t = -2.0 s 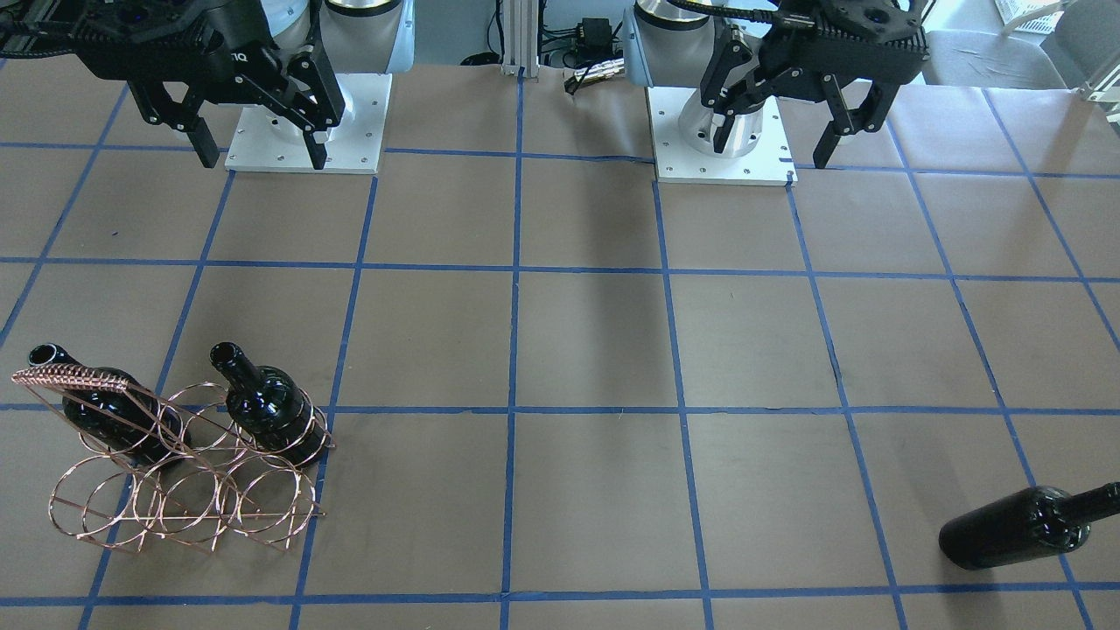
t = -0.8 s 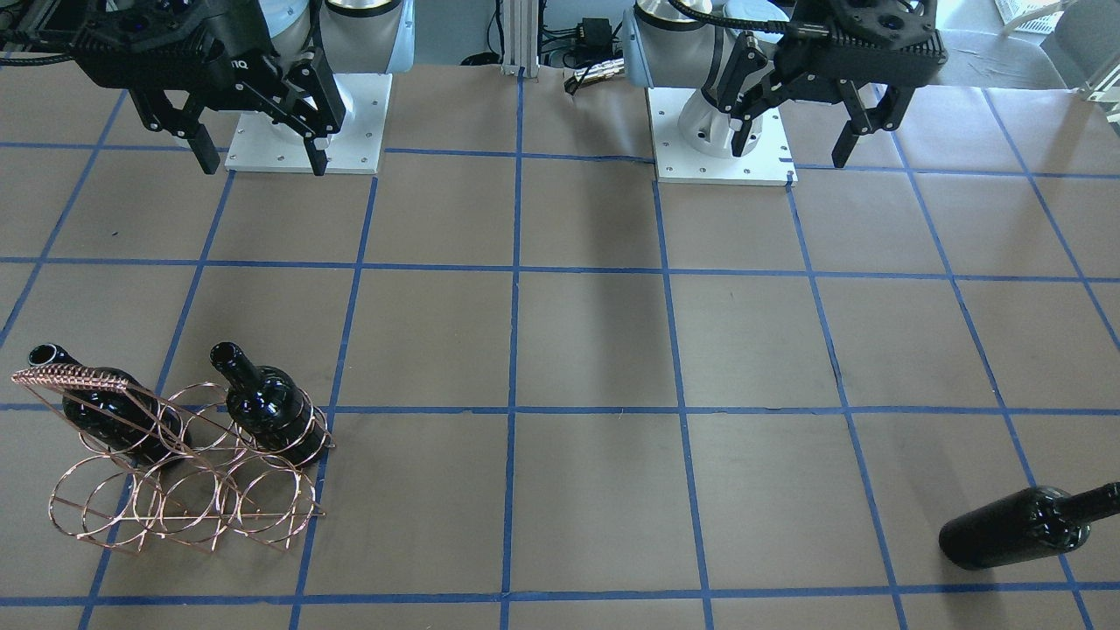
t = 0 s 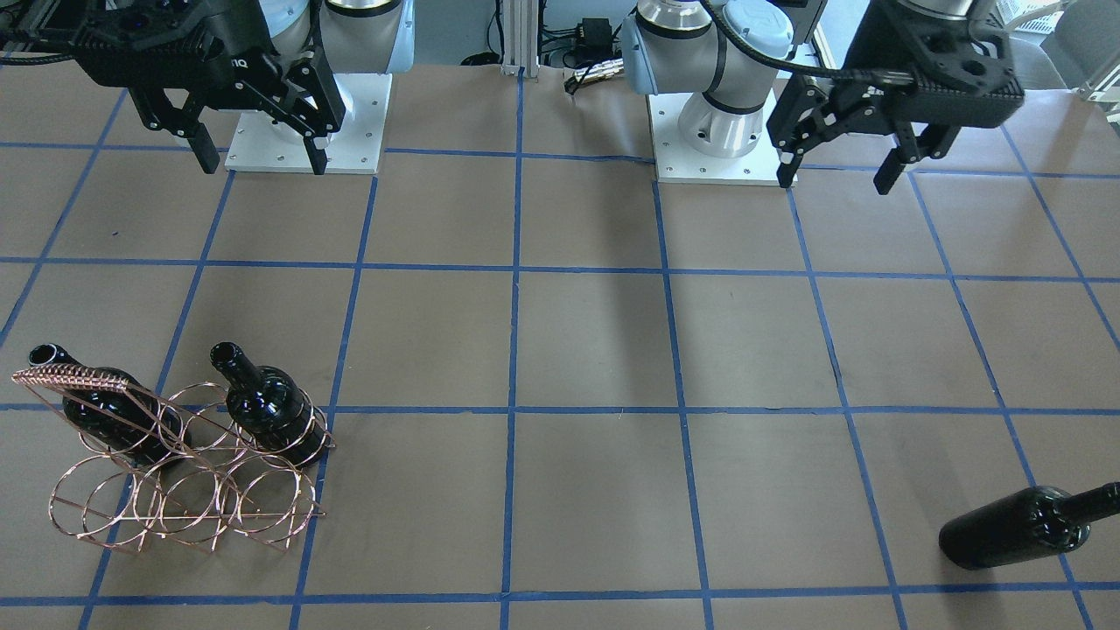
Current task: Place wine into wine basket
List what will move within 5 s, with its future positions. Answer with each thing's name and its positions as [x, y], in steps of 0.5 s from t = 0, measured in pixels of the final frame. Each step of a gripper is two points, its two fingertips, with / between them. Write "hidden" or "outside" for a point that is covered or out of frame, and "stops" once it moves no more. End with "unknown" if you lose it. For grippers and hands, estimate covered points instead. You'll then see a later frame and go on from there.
robot's left gripper: [877, 190]/[788, 184] [1028, 261]/[945, 262] outside/[1071, 352] outside/[1101, 436] outside/[1095, 475] outside/[1089, 497] outside/[1064, 518] [1117, 520]/[1060, 521] [1118, 518]/[1062, 519] [1100, 516]/[1068, 517] [1098, 515]/[1068, 516]

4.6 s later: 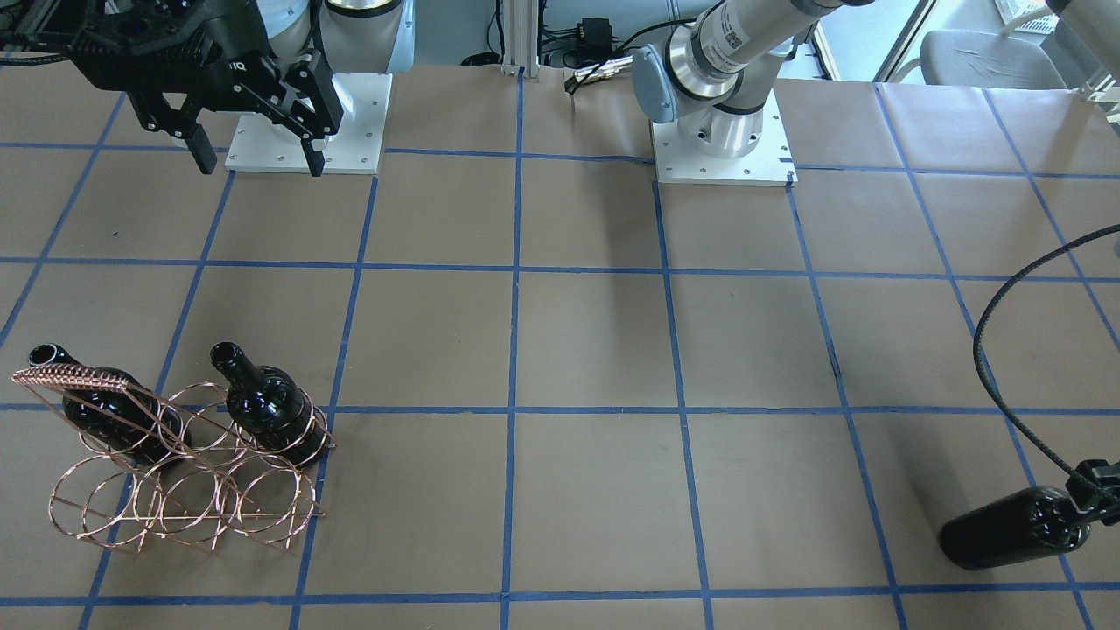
dark wine bottle: [1025, 525] [1020, 517] [1014, 510] [952, 486] [827, 445] [702, 404] [669, 389] [640, 374] [621, 363] [617, 358] [613, 352]
robot's left gripper: [1100, 516]/[1068, 517] [1095, 514]/[1068, 515] [1101, 501]/[1074, 502] [1043, 478]/[1015, 481] [899, 435]/[871, 437] [745, 381]/[717, 383] [686, 356]/[659, 357] [664, 349]/[638, 349] [649, 343]/[623, 342] stops

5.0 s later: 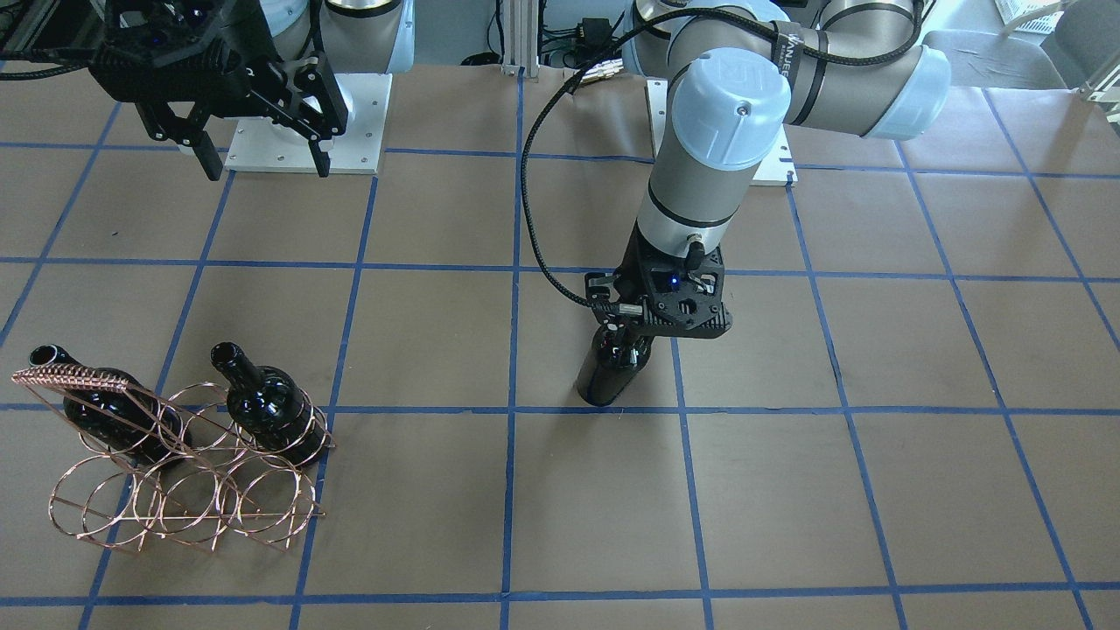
dark wine bottle: [613, 352] [613, 352] [613, 352] [613, 352] [613, 352] [613, 352] [612, 351] [610, 349] [579, 333] [465, 296] [303, 250]
robot's left gripper: [643, 338]/[617, 336] [664, 320]/[598, 317] [719, 275]/[634, 271] [885, 267]/[796, 271] [1028, 253]/[941, 258] [1059, 230]/[969, 235] [1061, 215]/[970, 219] [1059, 208]/[967, 212] stops
robot's right gripper: [322, 177]/[221, 179] [320, 176]/[219, 177] [338, 184]/[239, 183] [480, 245]/[383, 241] [624, 310]/[537, 304] [668, 324]/[588, 316] [657, 318]/[596, 315] [638, 315]/[606, 313] [618, 300]/[591, 299] [488, 246]/[457, 243] [285, 185]/[249, 184]

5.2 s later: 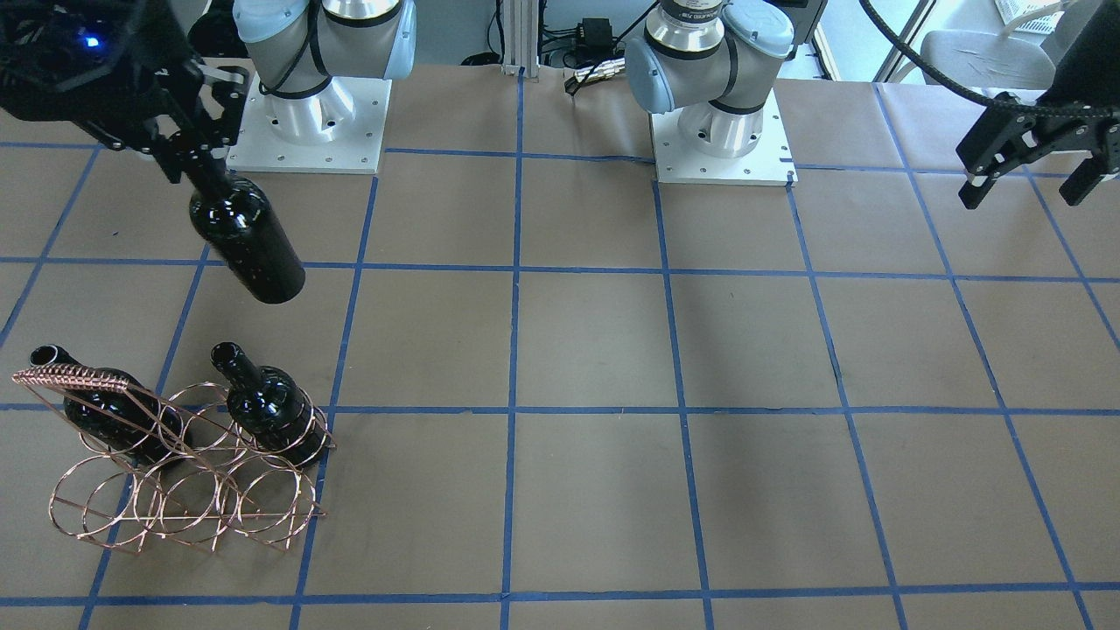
dark wine bottle: [243, 233] [171, 289] [130, 341] [152, 385] [168, 397] [183, 407] stops
robot's left gripper: [1061, 199]/[968, 203] [1004, 201]/[911, 205] [903, 201]/[811, 204] [855, 198]/[765, 201] [842, 199]/[753, 202] [834, 193]/[746, 194] [836, 189]/[747, 190] [839, 189]/[750, 191] [844, 189]/[755, 192] [856, 186]/[766, 191] [854, 185]/[765, 188]
robot's right gripper: [210, 178]/[172, 180] [81, 214]/[41, 218] [64, 297]/[22, 301] [87, 344]/[47, 350] [102, 357]/[64, 362] [131, 375]/[96, 381] [139, 375]/[102, 380] [147, 338]/[55, 350] [200, 225]/[90, 232] [321, 198]/[219, 200] [339, 207]/[240, 207]

